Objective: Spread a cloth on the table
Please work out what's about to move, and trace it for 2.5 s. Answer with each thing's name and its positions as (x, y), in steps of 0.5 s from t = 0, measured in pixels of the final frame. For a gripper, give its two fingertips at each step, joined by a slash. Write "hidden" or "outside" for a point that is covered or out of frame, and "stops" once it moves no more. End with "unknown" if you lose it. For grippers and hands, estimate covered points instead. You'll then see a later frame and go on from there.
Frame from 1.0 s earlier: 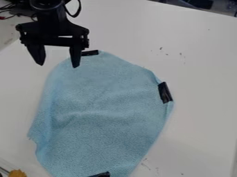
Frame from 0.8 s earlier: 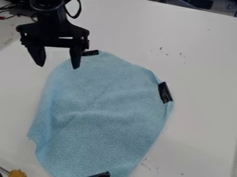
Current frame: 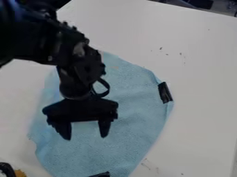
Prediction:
light blue cloth: (98, 116) (98, 116) (97, 120) (96, 126) stops
black robot gripper: (69, 140)/(104, 137) (75, 146)/(106, 143) (81, 157)/(112, 154) (100, 151)/(134, 149) (100, 137)/(134, 138) (93, 122)/(126, 125)

